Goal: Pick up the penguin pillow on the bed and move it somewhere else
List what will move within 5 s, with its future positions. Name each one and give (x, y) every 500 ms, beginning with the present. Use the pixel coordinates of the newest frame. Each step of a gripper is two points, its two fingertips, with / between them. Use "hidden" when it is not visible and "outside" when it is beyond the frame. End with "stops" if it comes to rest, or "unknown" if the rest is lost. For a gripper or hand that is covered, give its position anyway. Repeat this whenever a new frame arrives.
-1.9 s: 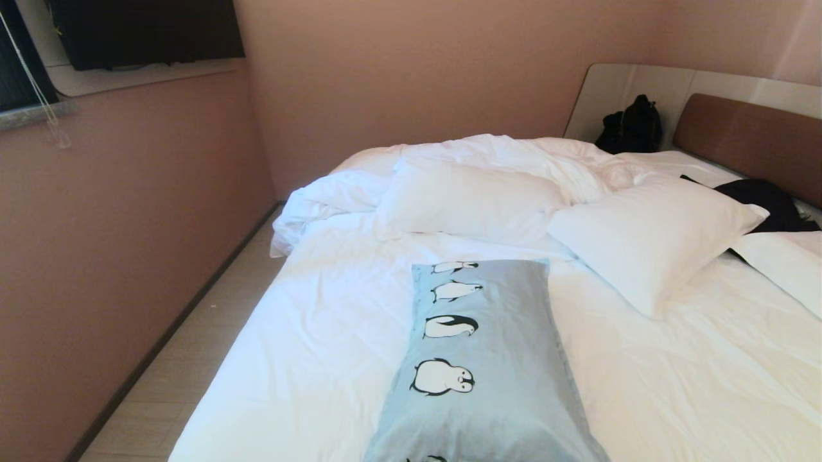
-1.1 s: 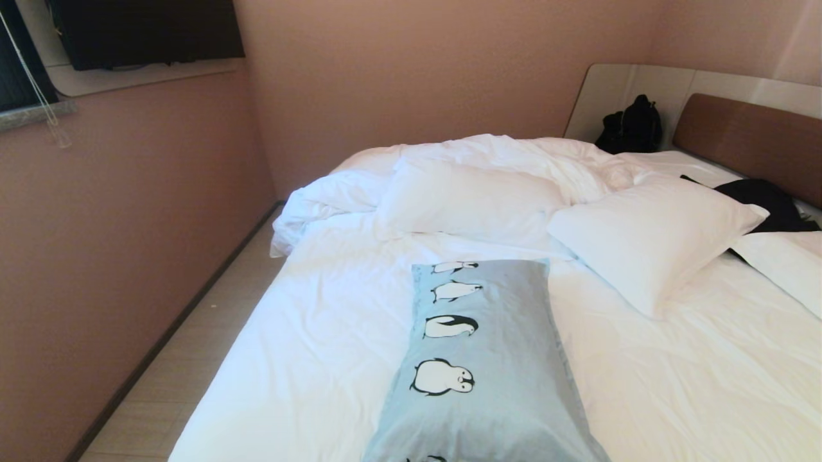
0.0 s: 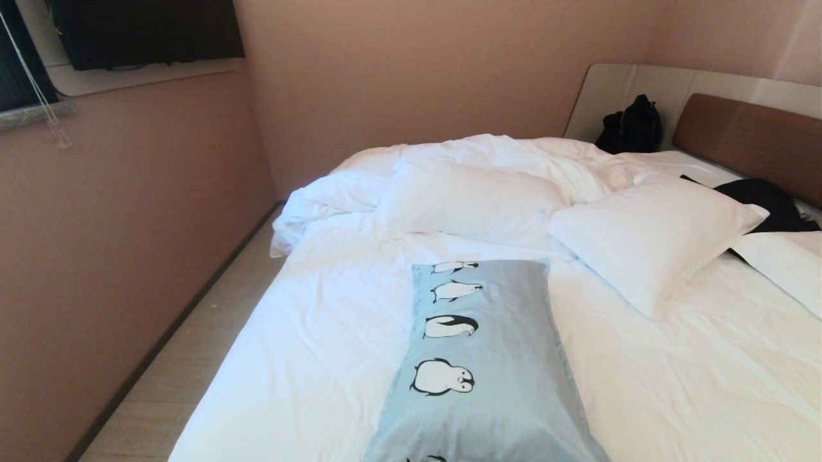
robot's right gripper: outside (665, 321)/(665, 321) (539, 289)/(539, 289) (516, 313)/(516, 313) (500, 325)/(522, 325) (490, 330)/(528, 329) (482, 331)/(523, 333) (478, 333)/(520, 334) (476, 343)/(518, 345) (475, 352)/(517, 352) (477, 360)/(516, 357)

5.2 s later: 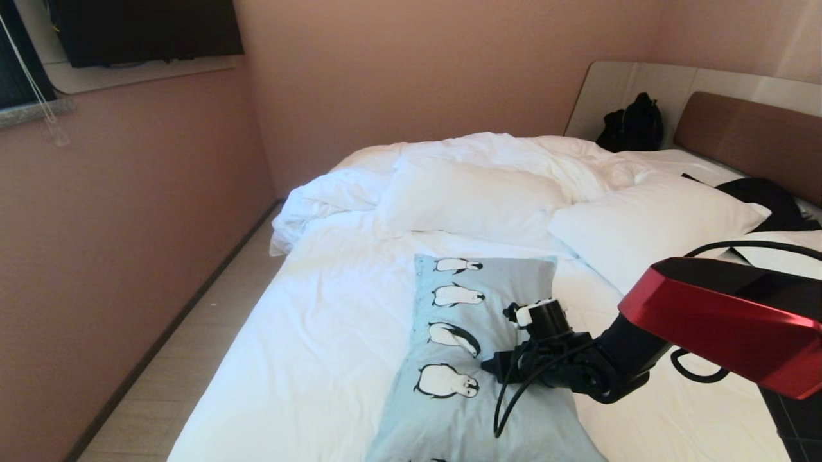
blue penguin pillow: (485, 371) (487, 368) (487, 364) (502, 349) (524, 331) (566, 302) (624, 263) (662, 244) (699, 226) (727, 223) (754, 223)
robot's right gripper: (482, 361)/(510, 358) (495, 359)/(497, 359) (496, 340)/(497, 340) (500, 303)/(501, 303) (519, 263)/(520, 263) (548, 225)/(549, 225) (608, 184)/(609, 185) (679, 146)/(680, 147) (700, 138)/(702, 138) (719, 131)/(720, 132) (758, 127)/(759, 128)

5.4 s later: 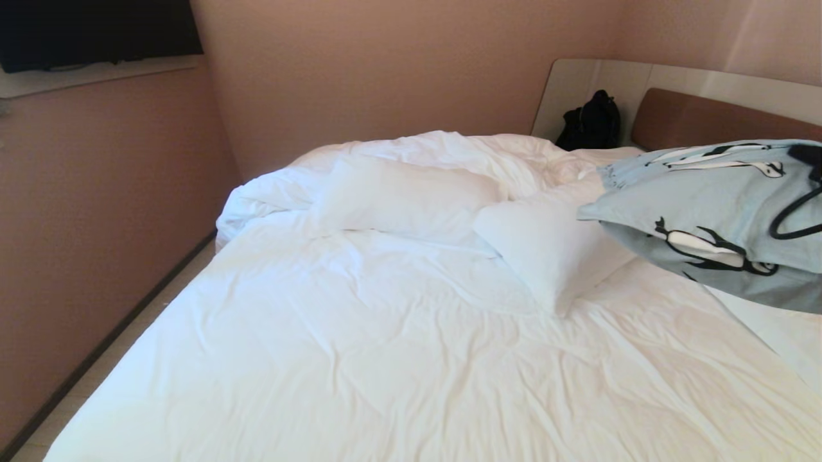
blue penguin pillow: (776, 223) (788, 234) (792, 246) (795, 252) (791, 256) (782, 263) (757, 264) (731, 265) (719, 272) (719, 284) (705, 300)
robot's right gripper: (799, 135)/(800, 136) (818, 147)/(819, 147) outside outside outside (803, 182)/(803, 182) (774, 178)/(775, 178) (760, 182)/(761, 182) (737, 227)/(737, 227) (738, 247)/(739, 247) (758, 241)/(781, 237)

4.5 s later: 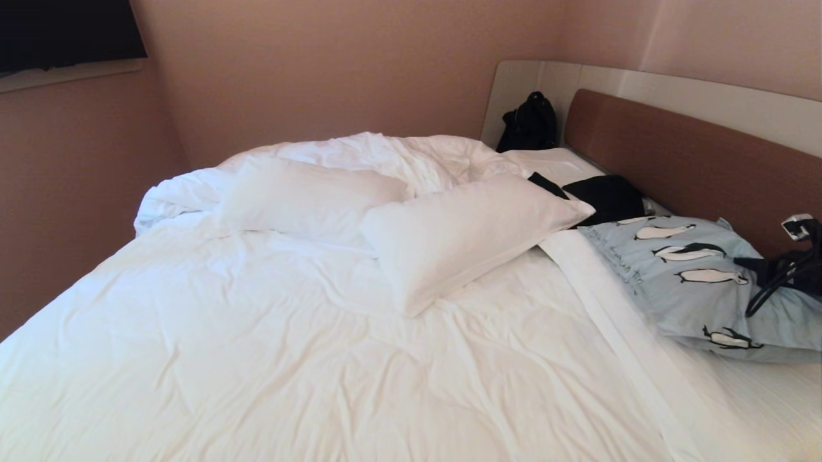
blue penguin pillow: (719, 285) (705, 300) (705, 300) (705, 300) (705, 300) (705, 300) (705, 300) (705, 300) (707, 297) (711, 292) (715, 287)
robot's right gripper: (739, 247)/(740, 247) (760, 240)/(784, 235) (781, 241)/(808, 239) outside outside outside (820, 311)/outside (807, 313)/outside (786, 331)/outside (786, 337)/(809, 332) (813, 311)/(813, 311)

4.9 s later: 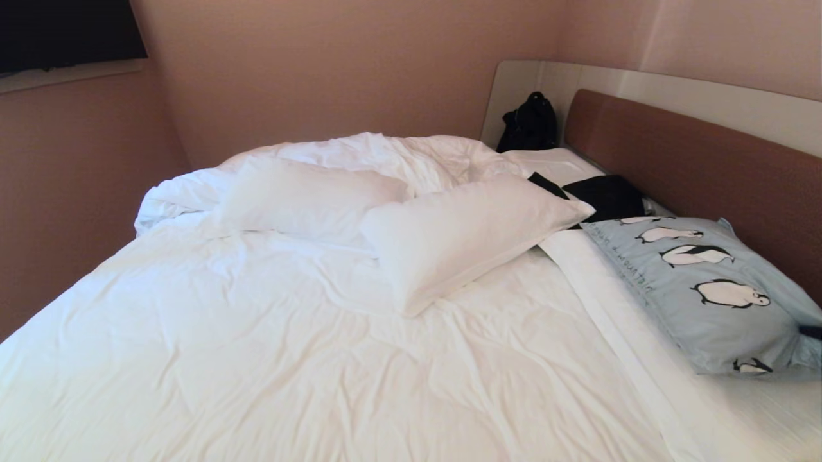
robot's right gripper: (809, 316)/(809, 316) outside outside outside outside outside outside outside outside outside outside

